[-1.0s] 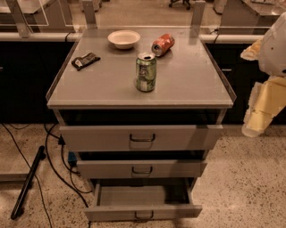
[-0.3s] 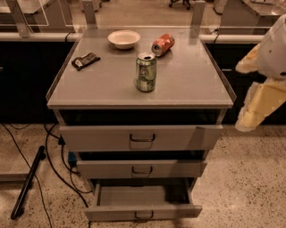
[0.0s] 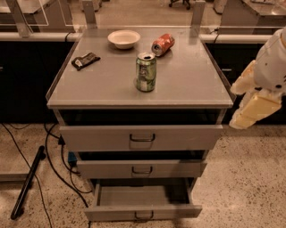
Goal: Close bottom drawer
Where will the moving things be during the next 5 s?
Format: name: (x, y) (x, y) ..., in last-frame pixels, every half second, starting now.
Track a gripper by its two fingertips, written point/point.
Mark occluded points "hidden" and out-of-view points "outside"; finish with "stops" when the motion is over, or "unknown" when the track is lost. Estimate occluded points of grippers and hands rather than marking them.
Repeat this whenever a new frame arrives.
robot gripper with yellow fingers: (232, 90)/(232, 125) (213, 144)/(214, 149) (201, 183)/(201, 187) (200, 186)/(200, 190) (200, 197)/(200, 201) (200, 209)/(201, 213) (199, 216)/(200, 219) (197, 220)/(197, 223) (194, 223)/(195, 226) (193, 222)/(194, 226) (186, 222)/(187, 225)

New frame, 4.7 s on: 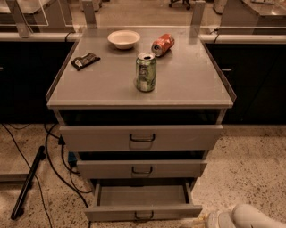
grey drawer with black handle: (143, 200) (143, 200) (143, 200) (143, 200) (143, 200) (143, 200) (143, 199) (143, 196) (143, 192) (143, 188) (143, 184)
robot gripper with yellow fingers: (192, 222)/(193, 226) (183, 222)/(183, 225) (174, 221)/(174, 224) (171, 220)/(170, 223) (167, 219)/(166, 222) (164, 218)/(163, 220) (162, 216)/(161, 218) (162, 212)/(161, 214) (163, 206)/(161, 209) (162, 201)/(160, 203) (159, 196)/(157, 198)

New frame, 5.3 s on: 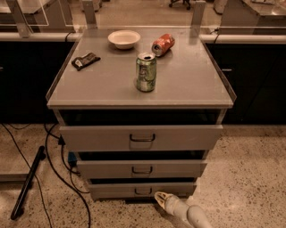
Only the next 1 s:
robot gripper with yellow fingers: (157, 193)/(155, 195) (156, 194)/(154, 197) (158, 199)/(156, 201)

